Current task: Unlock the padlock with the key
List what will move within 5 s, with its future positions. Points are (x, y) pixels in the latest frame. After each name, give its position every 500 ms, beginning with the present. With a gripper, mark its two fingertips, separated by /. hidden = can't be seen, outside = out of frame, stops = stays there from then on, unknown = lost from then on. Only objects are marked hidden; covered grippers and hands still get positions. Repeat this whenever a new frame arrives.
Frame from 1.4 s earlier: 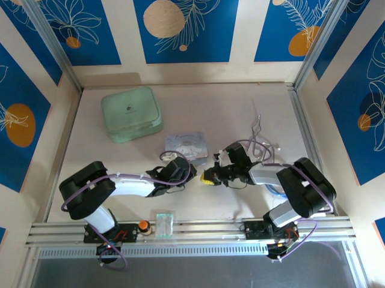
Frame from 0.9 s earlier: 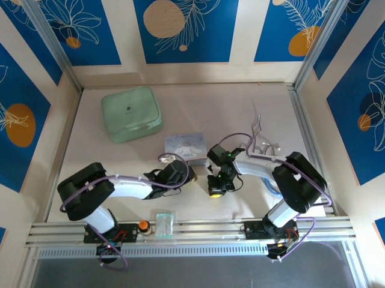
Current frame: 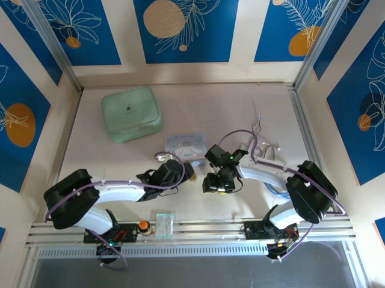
small metal key: (212, 193) hidden hidden hidden hidden hidden hidden hidden (216, 184) stops
robot's right gripper: (208, 191)/(219, 191) (209, 193)/(218, 192) (215, 192)/(221, 191) (217, 189)/(226, 189) (215, 191)/(223, 191) (219, 192)/(222, 192) (224, 186)/(225, 186) (223, 178)/(223, 178) (214, 177)/(221, 177) (215, 179)/(221, 180) (216, 181)/(216, 181)

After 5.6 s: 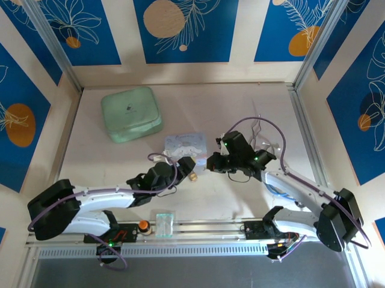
small metal key: (206, 168) hidden hidden hidden (182, 166) (182, 160) (181, 155) (189, 158) (199, 161) (208, 169) (212, 175)
robot's left gripper: (187, 169)/(194, 161) (192, 175)/(191, 158) (185, 170)/(184, 164) (182, 169)/(182, 169) (177, 152)/(177, 152) (179, 145)/(179, 145) (180, 146)/(180, 146) (176, 148)/(181, 145) (170, 148)/(186, 145) (178, 169)/(193, 168) (186, 172)/(198, 170)
robot's right gripper: (208, 165)/(208, 165) (191, 166)/(191, 166) (186, 170)/(186, 170) (186, 169)/(186, 169) (182, 160)/(187, 160) (181, 155)/(182, 154) (181, 153)/(181, 153) (186, 157)/(186, 157) (197, 162)/(197, 162) (213, 173)/(213, 173) (215, 178)/(215, 178)

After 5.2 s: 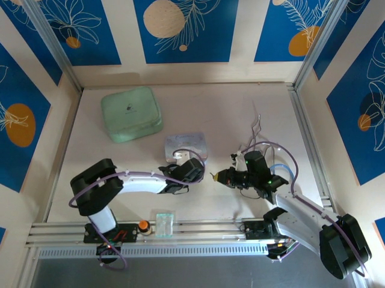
small metal key: (213, 176) (209, 179) (206, 182) (201, 181) (198, 180) (198, 179) (197, 179) (198, 179) (198, 179) (196, 179) (194, 178)
robot's left gripper: (189, 173)/(198, 170) (190, 174)/(194, 172) (189, 175)/(191, 174) (190, 173)/(191, 172) (190, 172)/(191, 171) (189, 172)/(190, 171) stops
robot's right gripper: (216, 177)/(216, 177) (216, 178)/(216, 178) (210, 184)/(210, 184) (203, 181)/(203, 181) (200, 180)/(200, 180) (200, 180)/(200, 180) (199, 179)/(199, 179) (201, 180)/(201, 180) (200, 180)/(200, 180) (198, 179)/(198, 179) (196, 177)/(196, 177)

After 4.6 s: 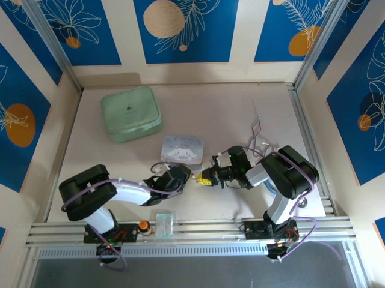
robot's right gripper: (198, 179)/(198, 179) (196, 177)/(196, 177) (197, 174)/(197, 174) (198, 172)/(200, 178) (200, 167)/(215, 170) (211, 179)/(225, 172) (200, 189)/(207, 182) (192, 183)/(195, 180) (193, 179)/(194, 178) (194, 179)/(195, 178) (195, 179)/(198, 177)

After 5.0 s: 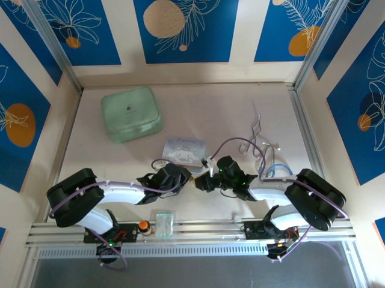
lavender cartoon tin box: (183, 155) (181, 157) (179, 158) (178, 158) stops
brass padlock: (188, 177) (184, 181) (179, 184) hidden hidden hidden hidden hidden hidden hidden hidden
small metal key: (193, 182) (188, 186) (183, 190) hidden hidden hidden hidden hidden hidden hidden hidden
robot's left gripper: (189, 175)/(190, 174) (188, 178)/(189, 177) (181, 183)/(183, 182) (174, 183)/(175, 183) (167, 182)/(169, 182) (166, 183)/(171, 184) (166, 184)/(171, 185) (165, 185)/(167, 185) (167, 187)/(170, 188) (165, 185)/(169, 186) (165, 185)/(172, 188)
robot's right gripper: (195, 179)/(198, 177) (199, 175)/(209, 171) (198, 161)/(214, 159) (196, 164)/(207, 164) (193, 161)/(202, 161) (192, 161)/(201, 161) stops

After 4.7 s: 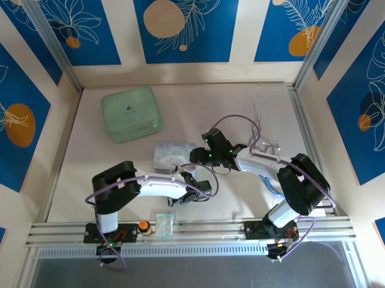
robot's left gripper: (165, 185)/(170, 187) (168, 185)/(175, 187) (167, 185)/(175, 188) (170, 183)/(181, 187) (163, 181)/(176, 186) (167, 184)/(179, 188) (172, 190)/(178, 192) (171, 188)/(182, 193) (163, 169)/(185, 175) (145, 166)/(166, 166) (140, 167)/(161, 166)
robot's right gripper: (193, 158)/(202, 159) (193, 157)/(203, 158) (193, 157)/(203, 159) (193, 157)/(203, 159) (192, 158)/(207, 160) (192, 158)/(206, 160) (192, 158)/(206, 160) (193, 158)/(207, 160) (200, 157)/(220, 157) (184, 185)/(203, 180) (172, 189)/(184, 185)

